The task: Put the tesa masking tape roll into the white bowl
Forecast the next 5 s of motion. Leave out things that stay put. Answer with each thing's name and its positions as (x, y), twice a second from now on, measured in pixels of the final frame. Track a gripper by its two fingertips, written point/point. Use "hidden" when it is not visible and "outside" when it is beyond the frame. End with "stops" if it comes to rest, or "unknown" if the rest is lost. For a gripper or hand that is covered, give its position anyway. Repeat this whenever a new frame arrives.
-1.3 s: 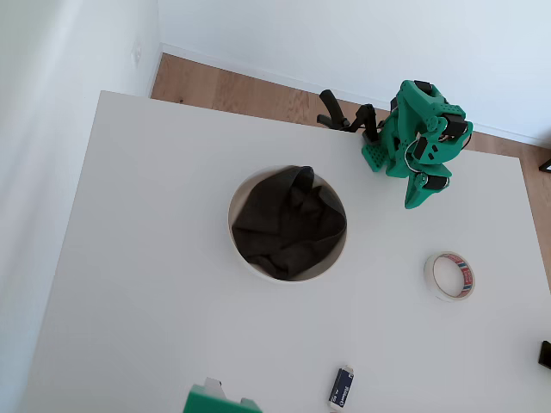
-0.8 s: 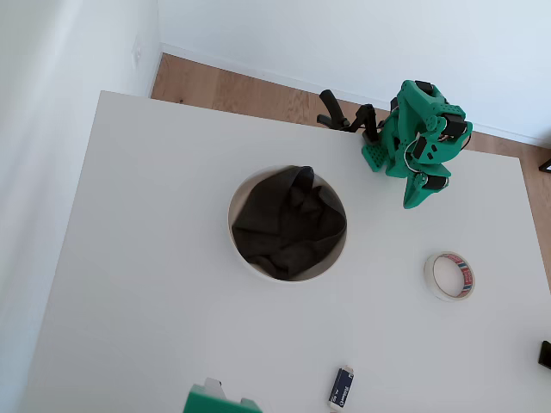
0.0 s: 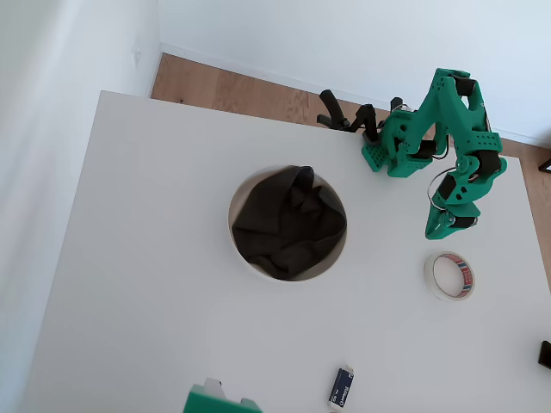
tesa masking tape roll: (449, 276) (449, 276) (449, 276) (451, 274) (461, 266) (470, 270) (465, 258) (355, 230) (267, 208) (265, 214) (262, 219)
gripper: (426, 239)/(426, 240) (451, 252)/(457, 262) (447, 251)/(455, 269) (444, 249)/(449, 264) (447, 246)/(449, 249) (454, 250)/(456, 253) (446, 237)/(447, 240) (318, 191)/(316, 192) (284, 201)/(281, 202) (289, 207)/(289, 207) (296, 208)/(296, 208)

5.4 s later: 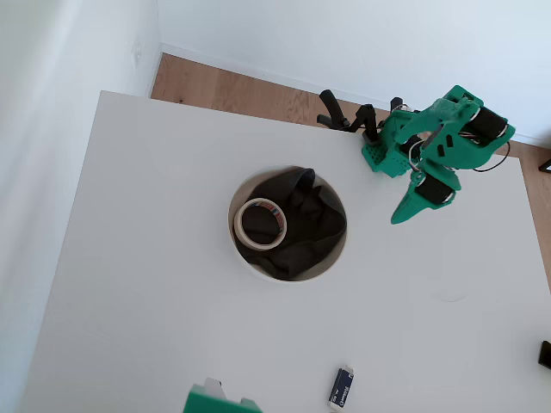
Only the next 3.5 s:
gripper: (388, 223)/(388, 223) (457, 193)/(457, 193) (418, 204)/(418, 204) (411, 207)/(411, 207) stops

